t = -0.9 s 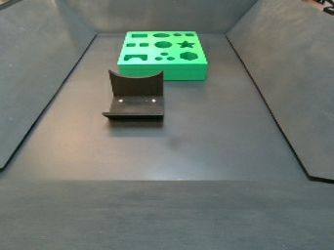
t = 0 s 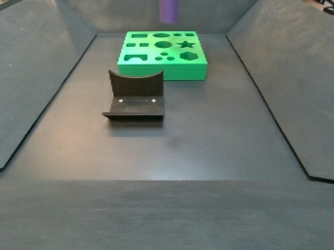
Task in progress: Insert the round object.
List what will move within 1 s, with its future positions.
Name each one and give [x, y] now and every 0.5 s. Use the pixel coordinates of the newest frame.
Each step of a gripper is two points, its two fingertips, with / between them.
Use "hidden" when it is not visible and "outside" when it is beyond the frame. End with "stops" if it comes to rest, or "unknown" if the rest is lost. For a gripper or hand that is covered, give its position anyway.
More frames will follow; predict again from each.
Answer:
purple cylinder: [169, 1] [164, 24] [165, 41]
robot gripper: outside [154, 17]/[174, 17] [156, 35]/[174, 35]

